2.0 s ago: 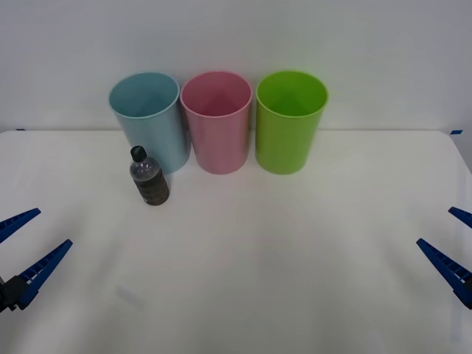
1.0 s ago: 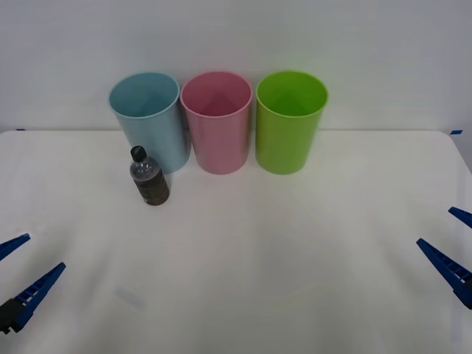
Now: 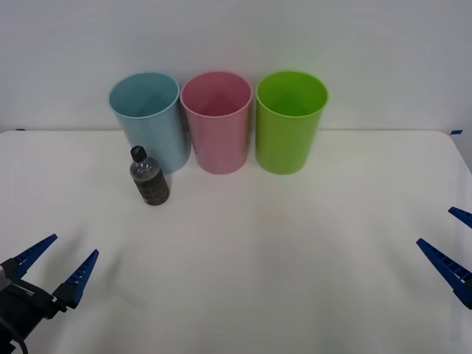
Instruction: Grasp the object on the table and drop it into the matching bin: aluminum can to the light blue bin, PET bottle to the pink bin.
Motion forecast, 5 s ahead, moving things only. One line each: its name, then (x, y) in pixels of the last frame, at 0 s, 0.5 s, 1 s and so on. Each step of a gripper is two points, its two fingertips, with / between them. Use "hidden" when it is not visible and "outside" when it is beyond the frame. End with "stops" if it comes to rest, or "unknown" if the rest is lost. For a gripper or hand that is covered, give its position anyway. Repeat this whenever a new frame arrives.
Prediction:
dark PET bottle with black cap: (150, 178) (150, 178) (150, 178) (150, 178) (150, 178) (150, 178) (149, 178) (146, 177) (135, 178) (108, 175) (86, 161)
robot's left gripper: (95, 252)/(57, 238) (122, 229)/(87, 216) (142, 206)/(106, 196) (153, 194)/(119, 184) (164, 186)/(129, 177) (171, 180)/(137, 172) (168, 178)/(141, 171) (157, 175)/(150, 173) (147, 177)/(140, 176) (126, 179)/(119, 177) (98, 159)/(91, 158)

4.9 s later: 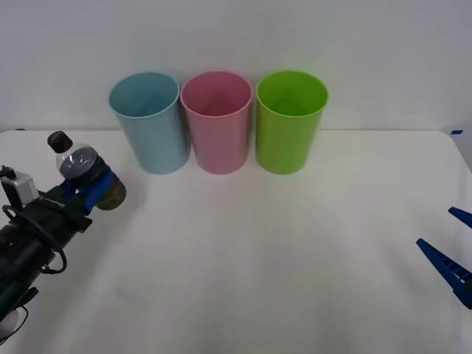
dark PET bottle with black cap: (89, 173) (79, 129) (118, 78) (169, 47) (185, 50) (201, 53) (225, 122) (221, 121) (212, 125) (211, 127) (211, 130)
robot's left gripper: (103, 168)/(96, 166) (99, 125)/(91, 124) (139, 75)/(131, 74) (187, 43)/(179, 42) (216, 35)/(209, 34) (219, 35)/(208, 34) (234, 37)/(195, 32) (231, 38)/(193, 33) (202, 47)/(166, 43) (154, 68)/(119, 64) (123, 126)/(87, 116)

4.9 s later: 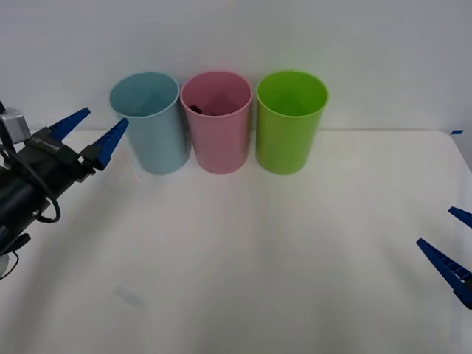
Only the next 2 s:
robot's left gripper: (125, 118)/(90, 109) (108, 176)/(72, 159) (82, 224)/(50, 198) (37, 254)/(4, 227) (36, 265)/(3, 239)

